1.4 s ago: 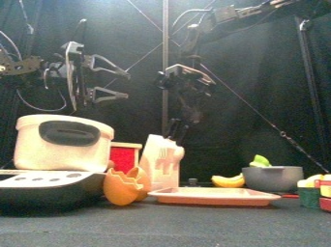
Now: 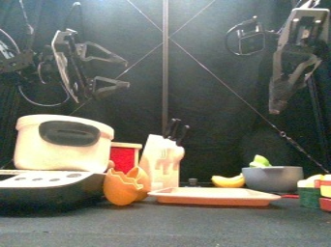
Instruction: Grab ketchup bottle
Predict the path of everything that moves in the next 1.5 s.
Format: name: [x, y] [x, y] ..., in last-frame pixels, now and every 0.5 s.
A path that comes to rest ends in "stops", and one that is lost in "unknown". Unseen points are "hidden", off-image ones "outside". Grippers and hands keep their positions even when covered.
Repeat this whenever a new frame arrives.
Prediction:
robot's right gripper: [282, 87] outside outside outside

